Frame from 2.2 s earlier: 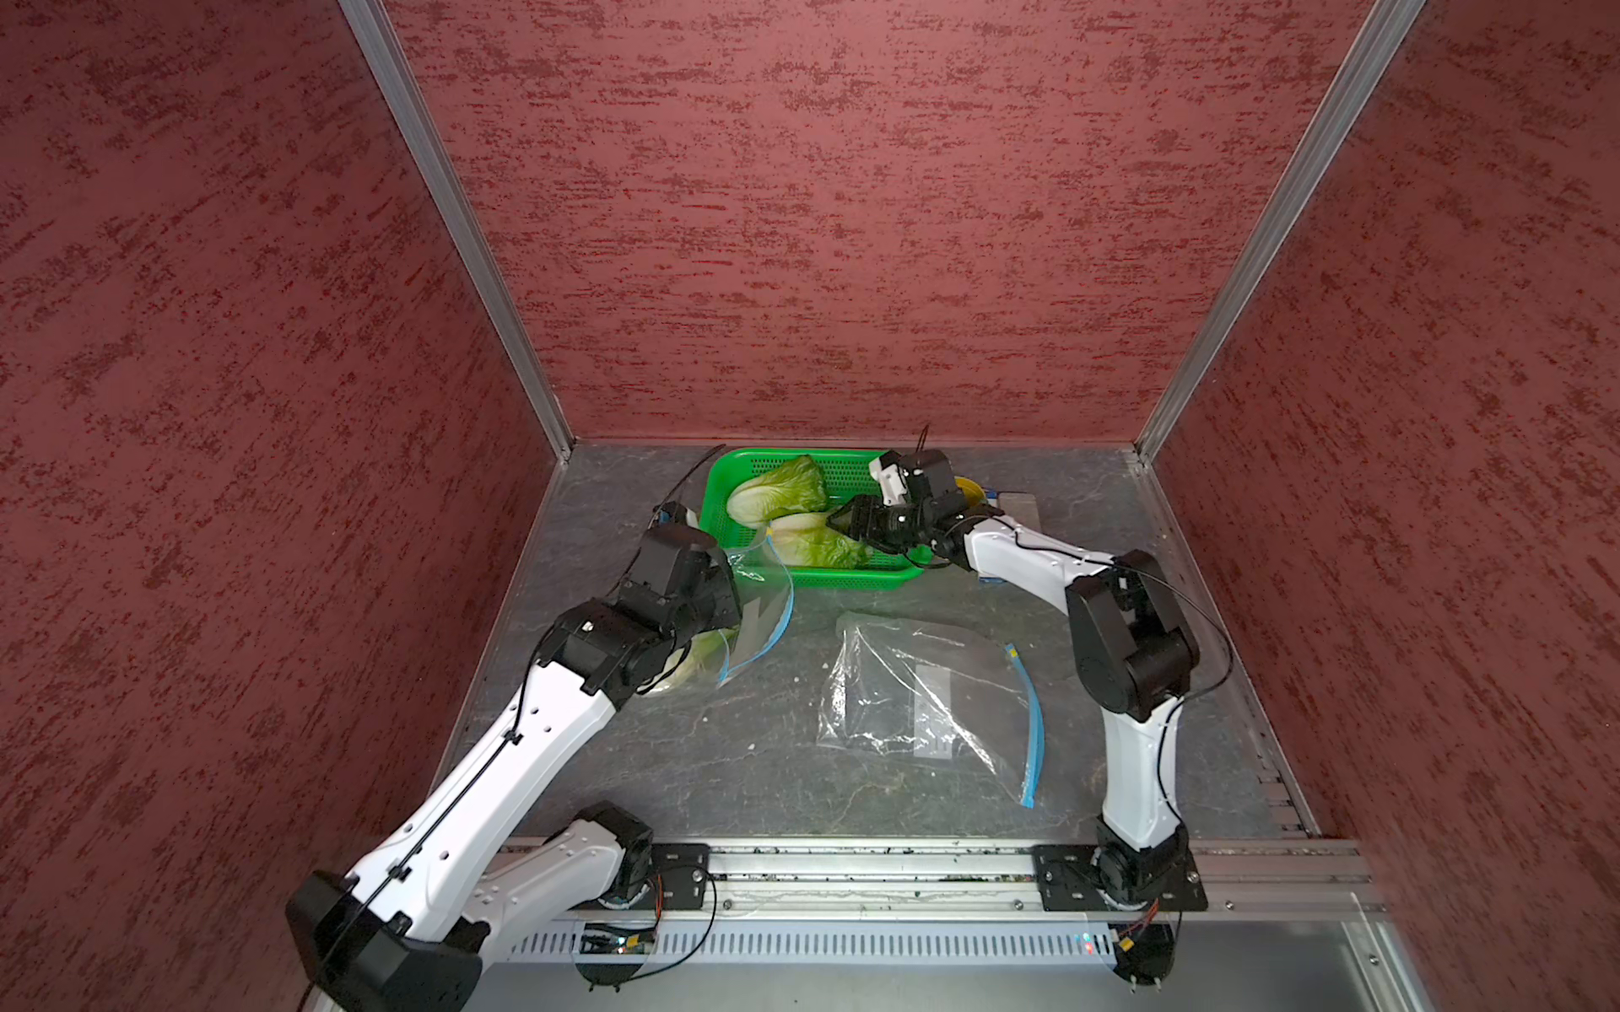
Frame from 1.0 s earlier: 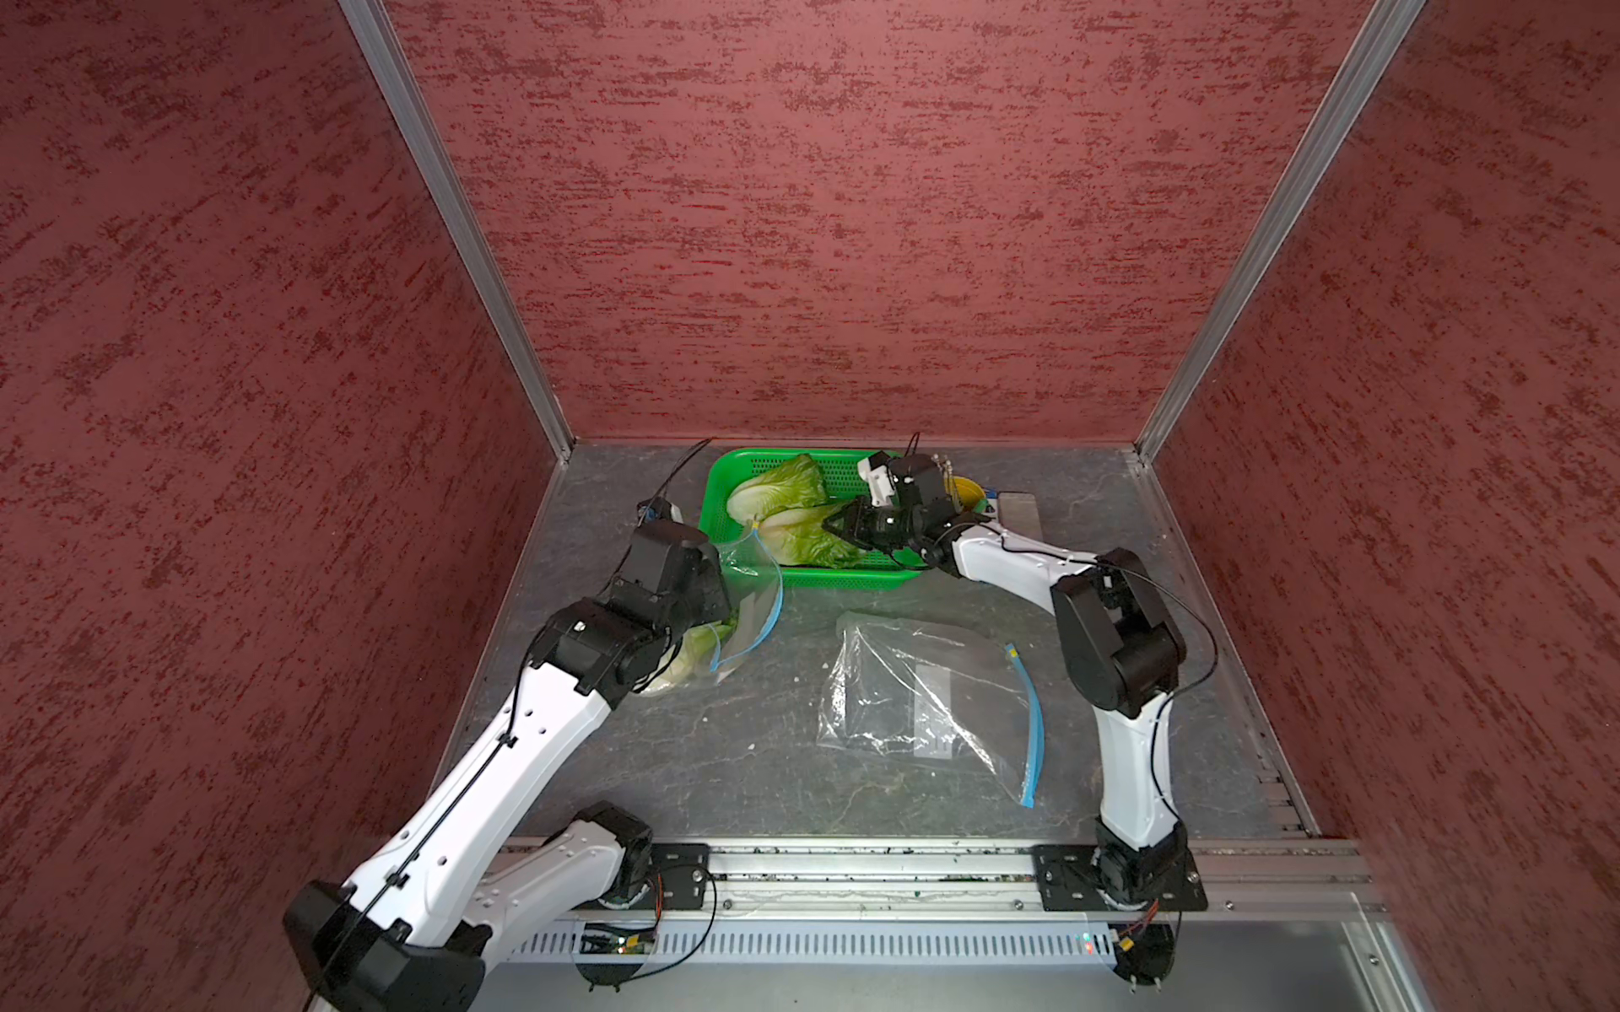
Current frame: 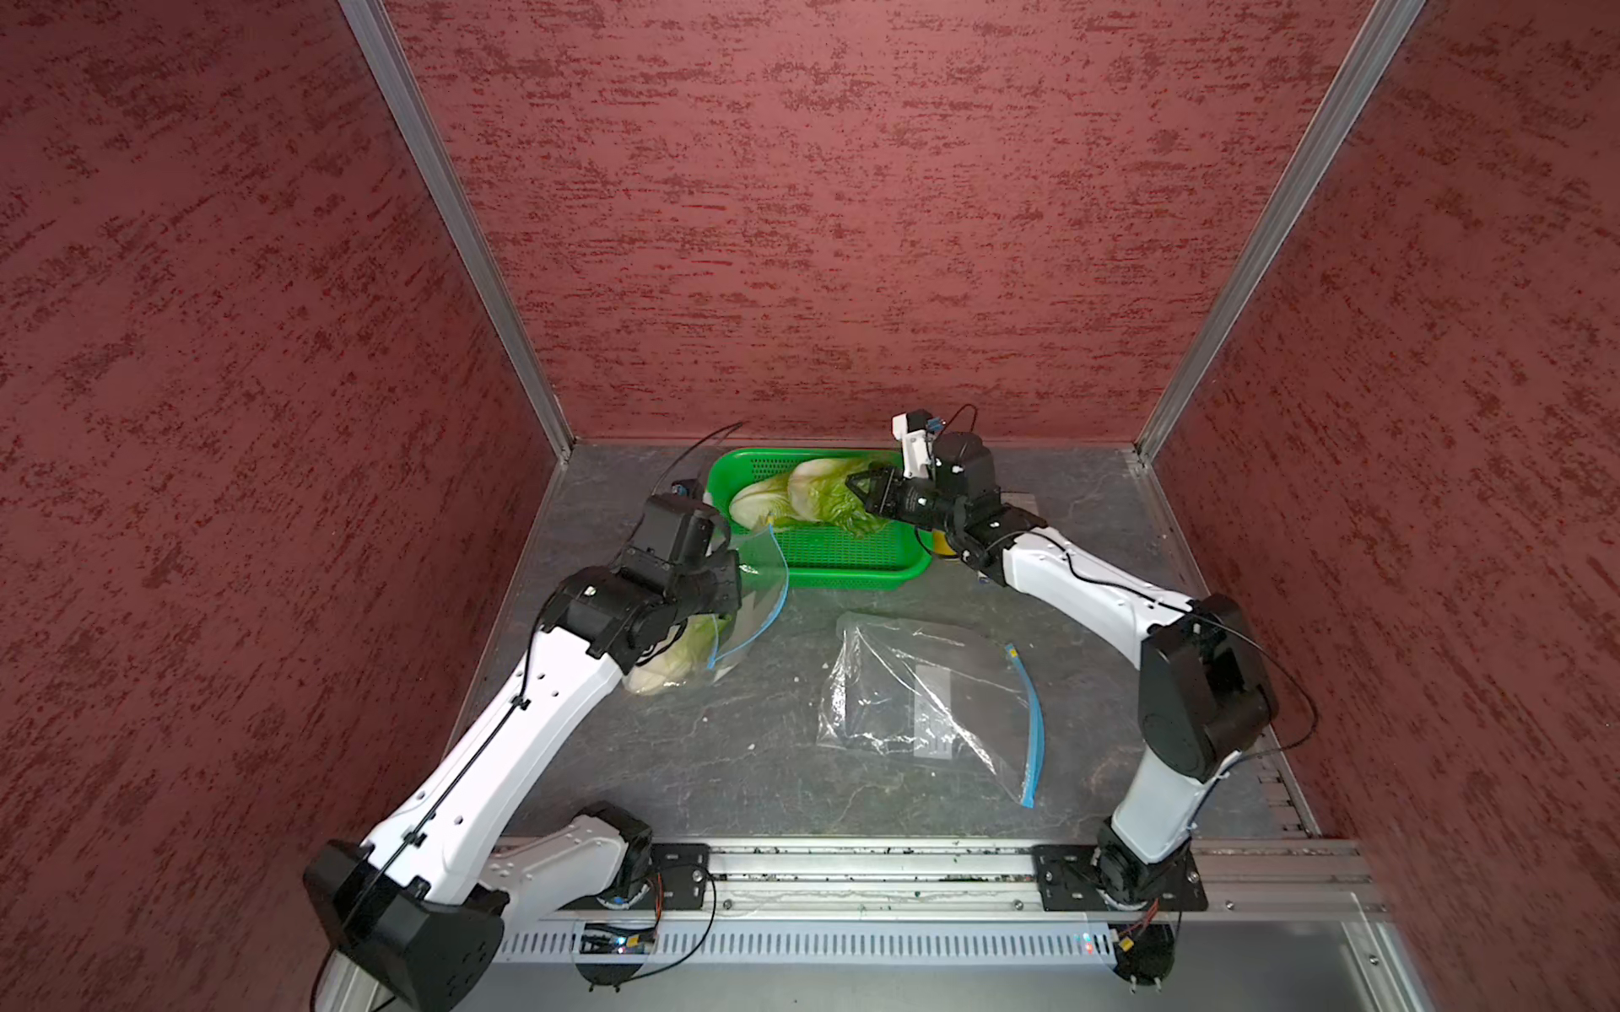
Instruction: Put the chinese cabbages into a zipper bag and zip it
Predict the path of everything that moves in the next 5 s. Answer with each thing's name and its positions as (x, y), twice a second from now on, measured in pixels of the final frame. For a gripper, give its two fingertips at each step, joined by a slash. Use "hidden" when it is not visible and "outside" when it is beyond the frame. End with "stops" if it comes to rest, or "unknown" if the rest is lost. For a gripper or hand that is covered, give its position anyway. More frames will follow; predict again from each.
chinese cabbage: (835, 491) (868, 482) (858, 497) (835, 539) (825, 573) (813, 597) (791, 610) (775, 612) stops
robot's right gripper: (848, 479)/(849, 479) (876, 467)/(877, 467) (871, 487)/(873, 486) (841, 539)/(843, 538) (840, 569)/(841, 568) (825, 599)/(827, 598) (796, 615)/(797, 614) (769, 611)/(770, 610) (758, 624)/(770, 607) (808, 557)/(827, 545) (837, 629)/(855, 629)

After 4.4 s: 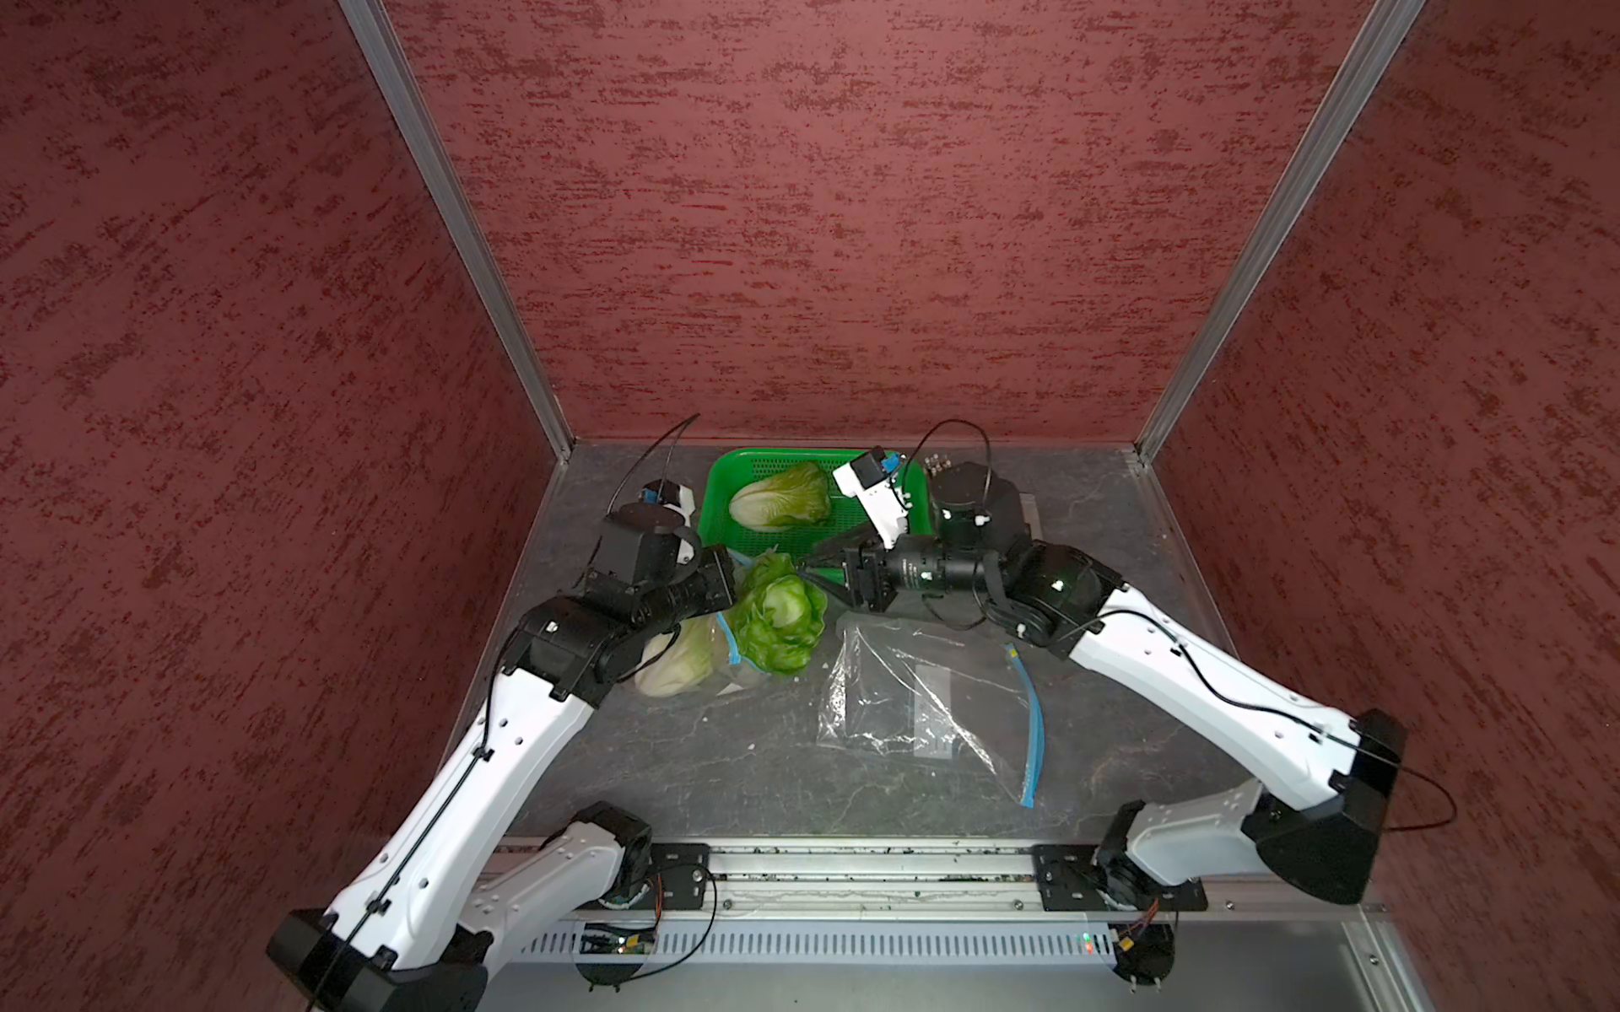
chinese cabbage: (772, 617) (770, 614) (769, 610) (769, 608) (769, 607) (767, 605) (749, 584) (741, 569) (742, 552) (753, 559) (775, 557)
chinese cabbage: (678, 655) (680, 655) (681, 655) (681, 655) (681, 655) (681, 655) (711, 659) (739, 656) (769, 647) (757, 649) (796, 646)
clear zipper bag with blue zip: (701, 632) (703, 631) (704, 630) (705, 630) (706, 630) (706, 628) (724, 627) (739, 622) (756, 610) (758, 606) (786, 595)
clear zipper bag with blue zip: (931, 701) (931, 701) (931, 701) (931, 701) (931, 701) (931, 701) (931, 701) (942, 701) (949, 701) (949, 701) (993, 706)
robot's left gripper: (731, 564)/(731, 564) (727, 564)/(727, 564) (727, 561)/(727, 561) (728, 561)/(728, 561) (729, 560)/(729, 560) (730, 559)/(730, 559) (716, 554)/(716, 554) (677, 548)/(677, 548) (695, 542)/(695, 542) (704, 549)/(704, 549) (733, 536)/(733, 536)
robot's right gripper: (797, 566)/(815, 551) (838, 620)/(858, 619) (815, 642)/(825, 646) (804, 648)/(811, 653) (794, 647)/(801, 651) (788, 639)/(789, 640) (783, 606)/(783, 606) (782, 539)/(783, 539) (786, 526)/(786, 526) (806, 536)/(807, 536) (782, 482)/(786, 481)

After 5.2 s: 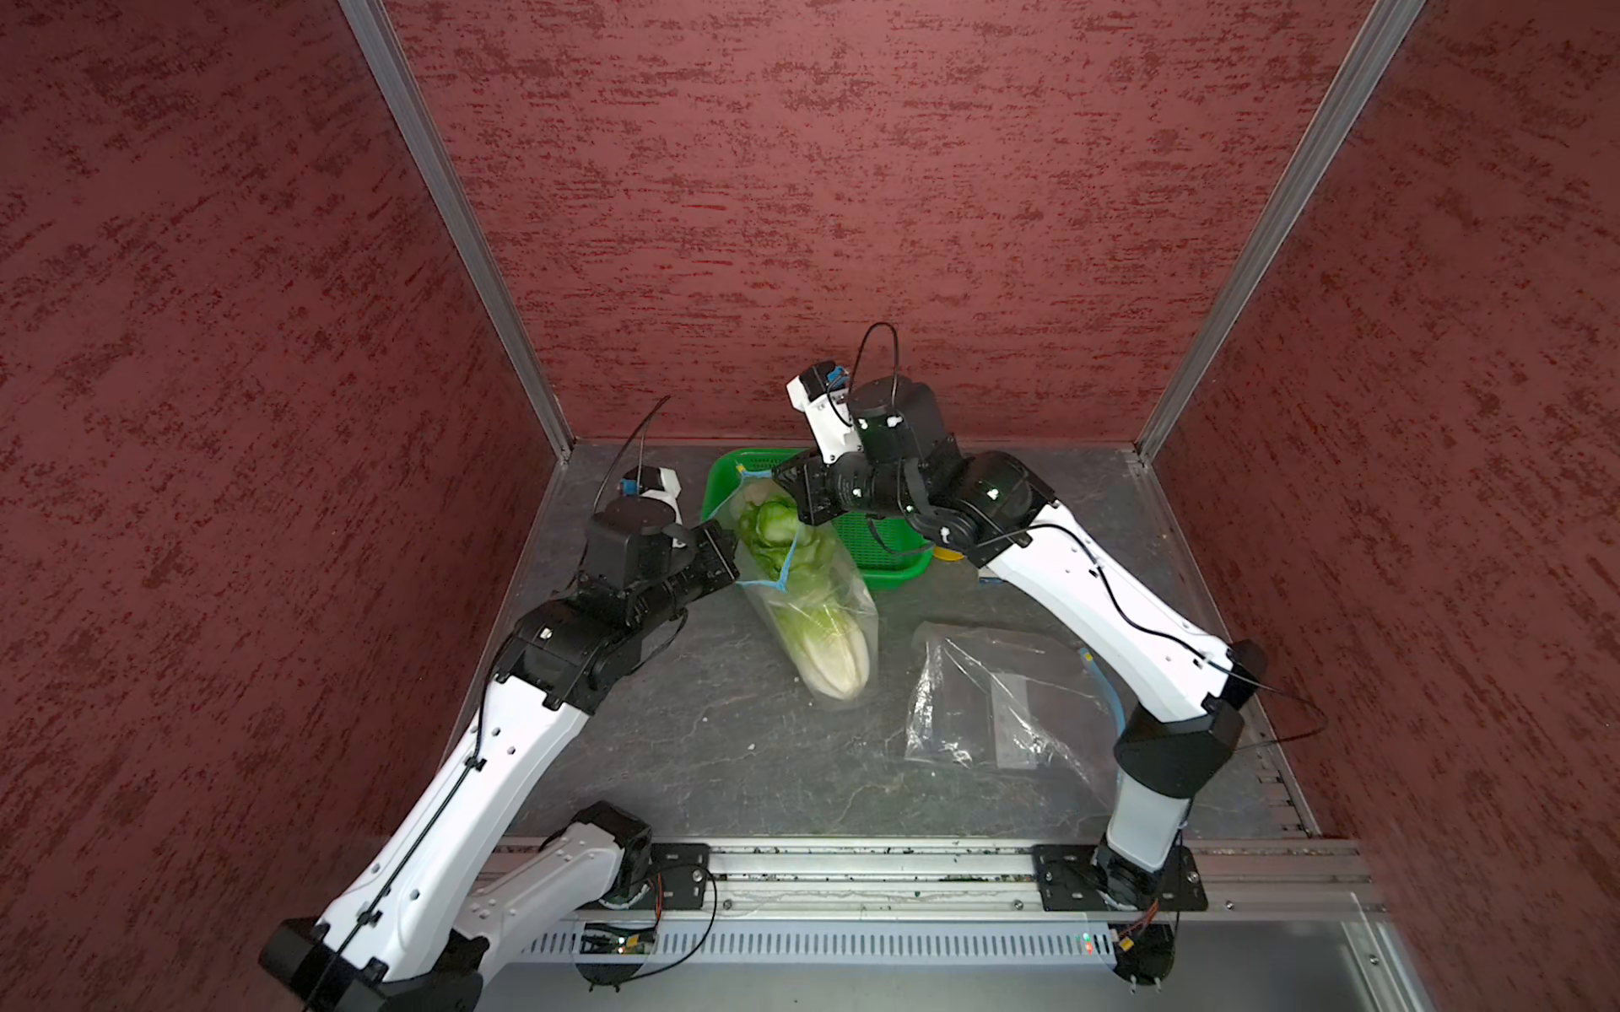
chinese cabbage: (785, 552) (776, 571) (771, 580) (769, 582) (769, 582) (769, 582) (780, 578) (804, 575) (820, 574) stops
chinese cabbage: (823, 643) (779, 655) (761, 660) (759, 660) (762, 660) (762, 660) (807, 655) (850, 649) (866, 648) stops
clear zipper bag with blue zip: (802, 589) (781, 611) (771, 619) (769, 617) (769, 617) (769, 617) (786, 596) (819, 585) (840, 586) stops
robot's left gripper: (734, 536)/(734, 536) (736, 541)/(736, 541) (742, 543)/(742, 543) (745, 541)/(745, 541) (746, 541)/(746, 541) (748, 541)/(748, 541) (686, 522)/(714, 508) (635, 538)/(665, 528) (689, 549)/(713, 550) (730, 529)/(744, 537) (763, 514)/(771, 523)
robot's right gripper: (776, 472)/(781, 470) (783, 512)/(805, 503) (760, 599)/(797, 586) (768, 620)/(800, 613) (764, 607)/(782, 603) (775, 592)/(778, 592) (796, 549)/(798, 548) (834, 512)/(836, 510) (872, 527)/(873, 526) stops

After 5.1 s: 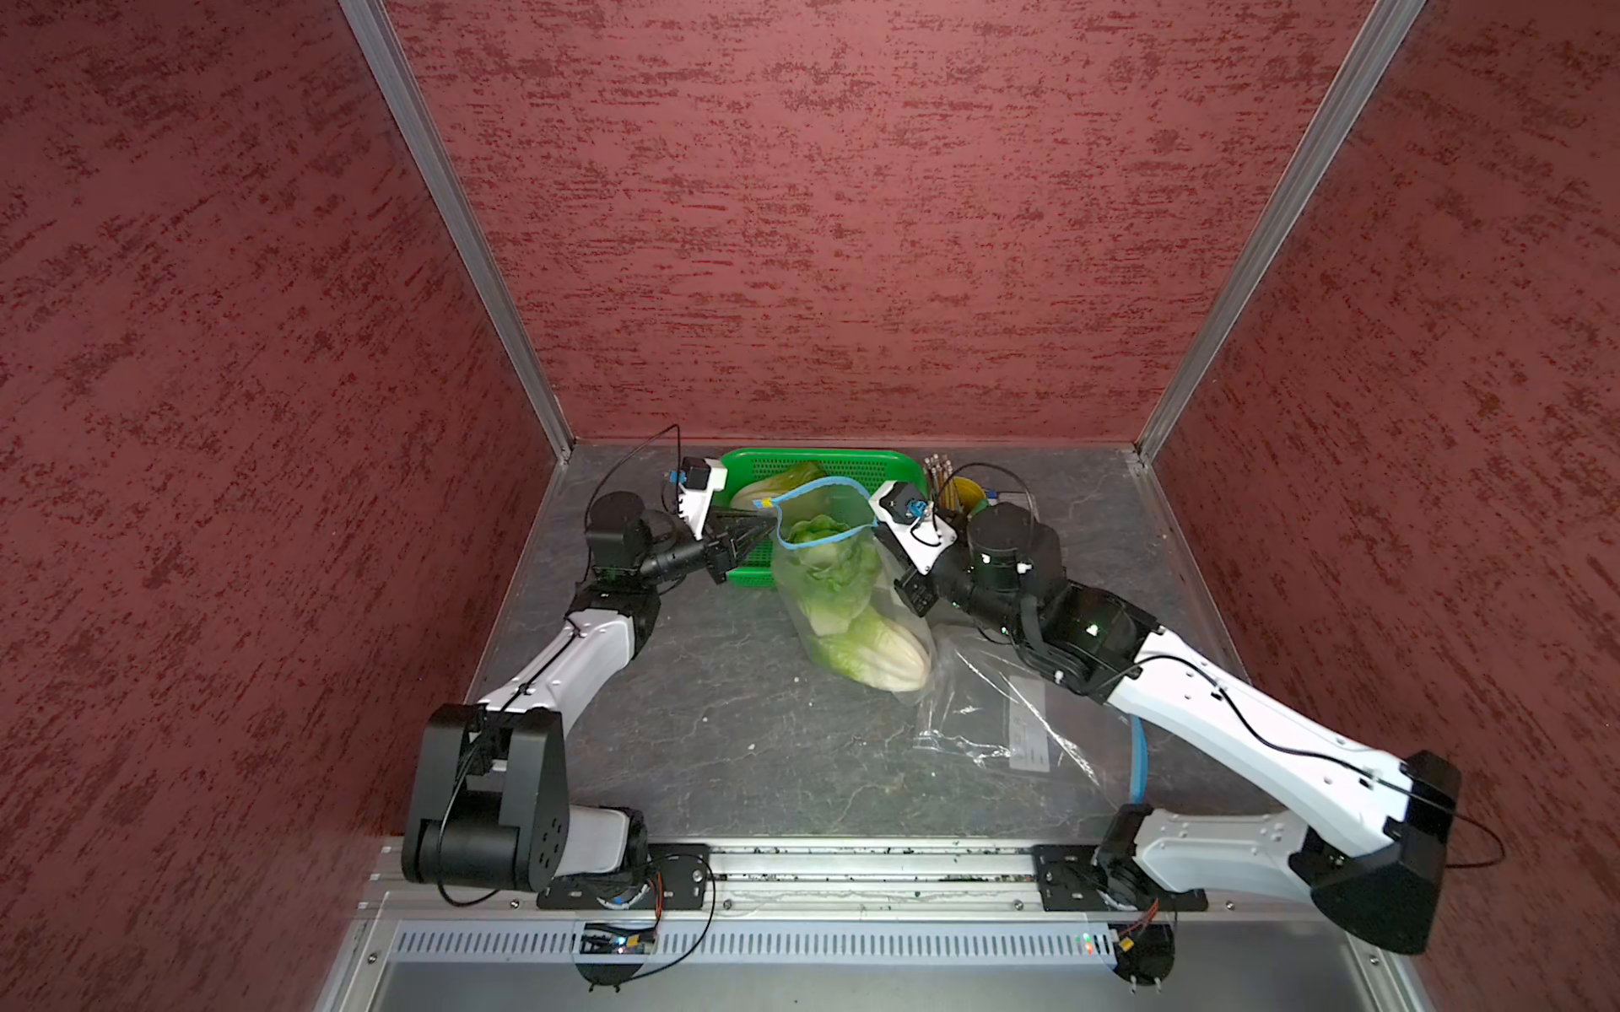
chinese cabbage: (868, 648) (850, 638) (832, 631) (823, 634) (814, 636) (806, 637) (805, 635) (796, 637) (793, 640) stops
robot's right gripper: (874, 531)/(876, 530) (879, 532)/(880, 530) (881, 542)/(895, 528) (842, 503)/(863, 474) (782, 506)/(797, 478) (769, 515)/(779, 488) (782, 550)/(788, 529) (776, 533)/(782, 514) (771, 526)/(774, 517) stops

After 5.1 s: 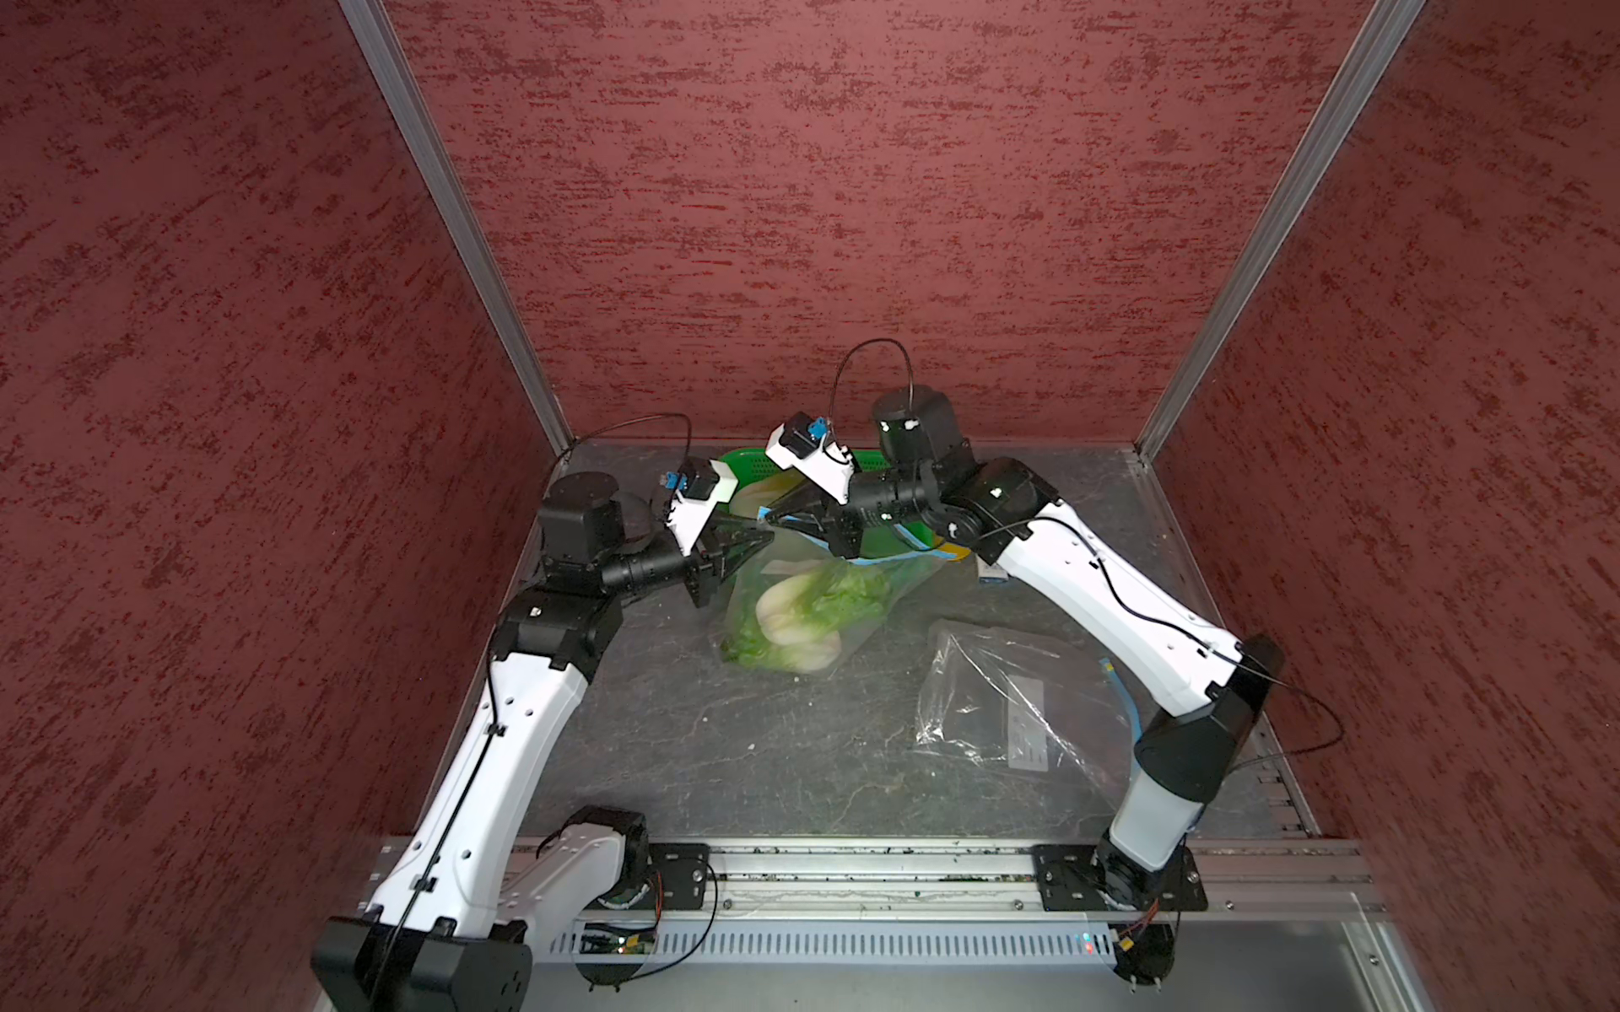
chinese cabbage: (818, 602) (818, 603) (812, 606) (807, 603) (793, 592) (775, 586) stops
chinese cabbage: (782, 643) (780, 644) (772, 646) (765, 648) (751, 646) (732, 646) stops
clear zipper bag with blue zip: (815, 592) (816, 593) (810, 595) (804, 593) (787, 585) (767, 583) (772, 592) (775, 601) (784, 598) (773, 594) (766, 596)
robot's left gripper: (767, 527)/(772, 536) (772, 528)/(772, 529) (770, 523)/(770, 523) (768, 520)/(768, 520) (749, 510)/(749, 510) (723, 499)/(723, 499) (740, 520)/(740, 520) stops
robot's right gripper: (769, 517)/(771, 512) (774, 518)/(775, 513) (780, 514)/(782, 509) (794, 517)/(797, 510) (820, 515)/(822, 508) (841, 517)/(845, 511) (813, 504)/(823, 482) (792, 518)/(800, 495) (799, 528)/(807, 507) (802, 520)/(811, 497) (792, 530)/(799, 512)

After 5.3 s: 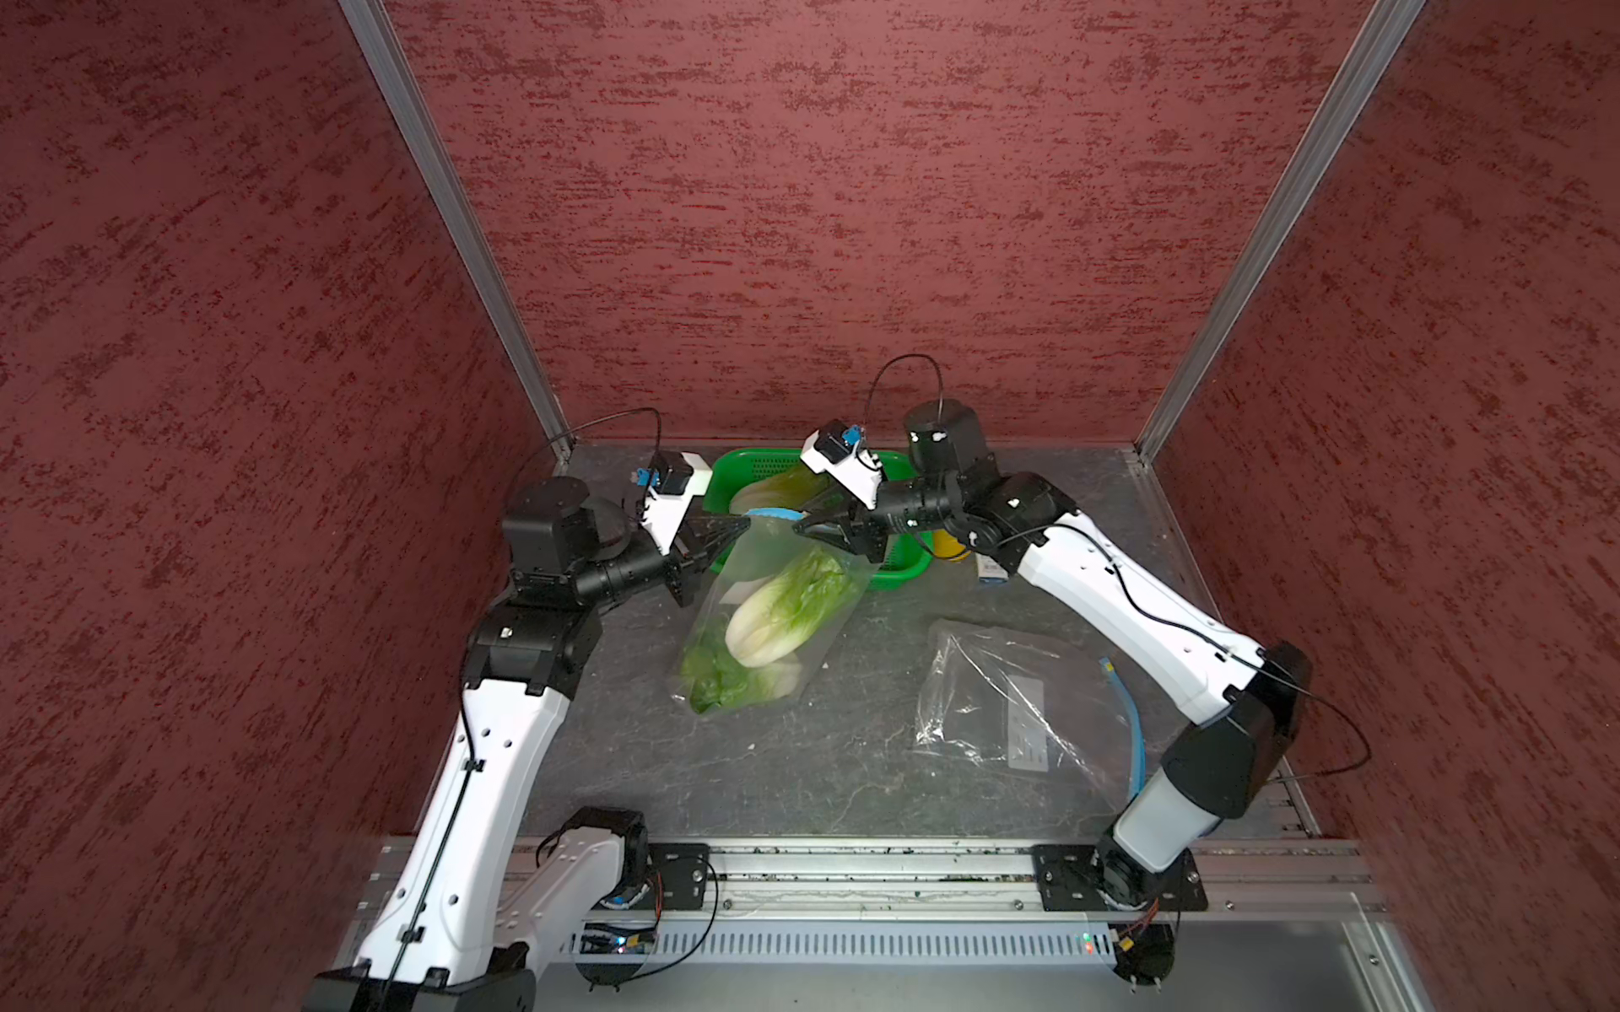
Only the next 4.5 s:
chinese cabbage: (787, 607) (782, 589) (782, 610) (793, 593) (785, 597) (777, 579) (745, 583) (678, 567) (647, 572) (630, 574)
chinese cabbage: (742, 676) (729, 635) (734, 665) (751, 639) (749, 649) (747, 625) (716, 634) (633, 620) (644, 631) (651, 638)
clear zipper bag with blue zip: (772, 607) (769, 584) (777, 602) (784, 586) (776, 588) (769, 574) (742, 574) (676, 562) (653, 581) (640, 592)
robot's left gripper: (748, 521)/(748, 521) (747, 521)/(747, 521) (741, 516)/(741, 516) (734, 512)/(734, 512) (710, 502)/(710, 502) (684, 493)/(684, 493) (661, 489)/(661, 489) (637, 484)/(637, 484) (552, 466)/(552, 466) (613, 479)/(613, 479)
robot's right gripper: (794, 529)/(800, 513) (798, 523)/(801, 516) (806, 527)/(808, 522) (822, 529)/(824, 524) (835, 532)/(837, 527) (849, 537)/(851, 533) (859, 552)/(861, 547) (843, 531)/(863, 502) (829, 464)/(862, 457) (808, 429)/(835, 447)

